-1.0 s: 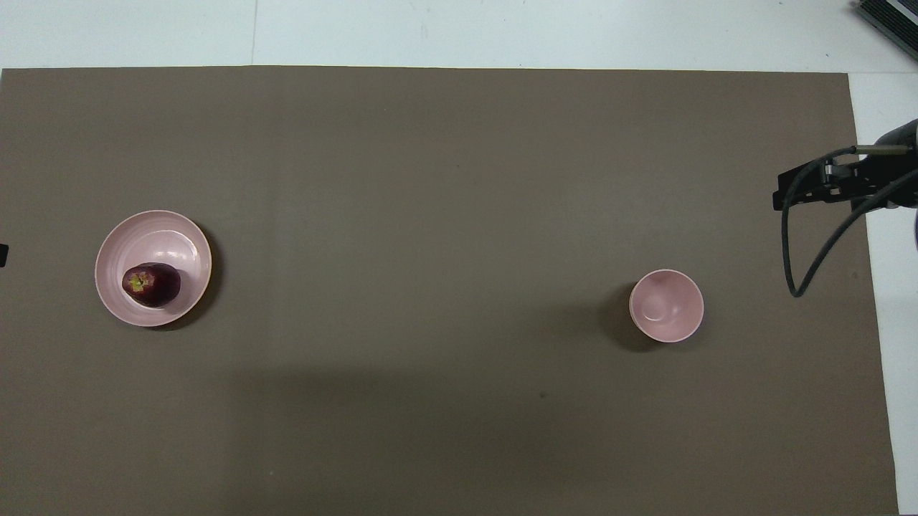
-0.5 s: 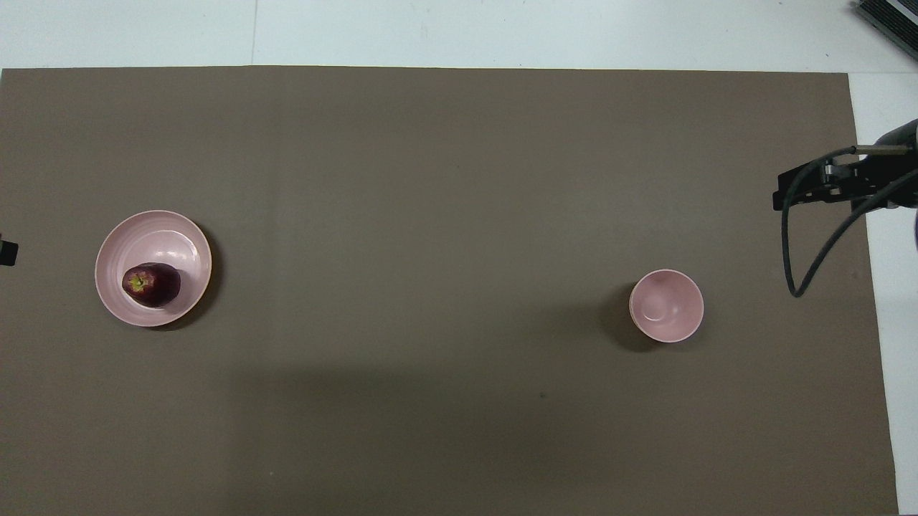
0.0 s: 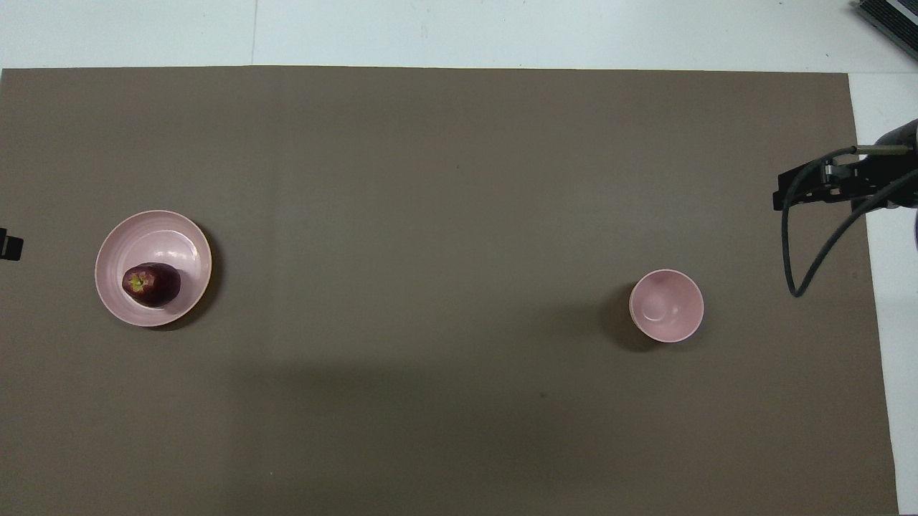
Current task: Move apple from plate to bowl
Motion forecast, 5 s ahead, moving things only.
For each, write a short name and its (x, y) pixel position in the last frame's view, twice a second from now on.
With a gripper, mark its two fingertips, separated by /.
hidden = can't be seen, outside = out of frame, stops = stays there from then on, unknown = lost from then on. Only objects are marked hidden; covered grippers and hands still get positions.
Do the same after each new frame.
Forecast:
dark red apple: (151, 284) (151, 284) (151, 284) (151, 284) (151, 284) (148, 279) (180, 266) (274, 256) (362, 260) (390, 265) (390, 265)
robot's left gripper: (8, 250)/outside (53, 244)/outside (97, 260)/(29, 253) (136, 268)/(75, 261) (167, 274)/(118, 269) (157, 275)/(122, 271) (160, 257)/(123, 252) (290, 249)/(257, 249) (388, 248)/(356, 253) (396, 250)/(364, 256) (395, 249)/(363, 256)
robot's right gripper: (853, 206)/(779, 201) (853, 206)/(779, 201) (853, 206)/(779, 201) (853, 206)/(779, 201) (839, 212)/(766, 209) (751, 235)/(687, 228) (645, 251)/(591, 231) (559, 267)/(513, 232) (490, 278)/(451, 235) (459, 281)/(427, 232) (433, 289)/(408, 235)

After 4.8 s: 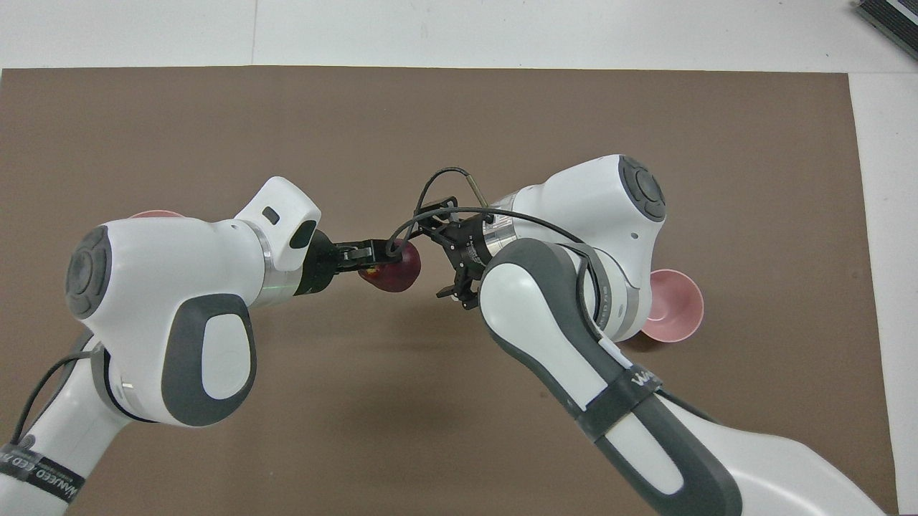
dark red apple: (390, 265) (390, 265) (390, 265) (396, 262) (457, 250) (564, 250) (663, 286) (669, 299) (668, 310) stops
robot's left gripper: (395, 250)/(364, 256) (395, 249)/(363, 256) (395, 249)/(363, 256) (395, 249)/(363, 255) (392, 244)/(343, 254) (296, 232)/(235, 228) (151, 213)/(71, 196) (99, 226)/(11, 209) (71, 222)/outside (62, 225)/outside (64, 226)/outside
robot's right gripper: (439, 290)/(410, 238) (423, 290)/(400, 234) (406, 288)/(387, 240) (405, 285)/(388, 242) (471, 259)/(451, 223) (585, 250)/(556, 226) (678, 283)/(647, 267) (689, 290)/(649, 281) (743, 234)/(684, 229) (820, 221)/(746, 215) (847, 222)/(769, 221)

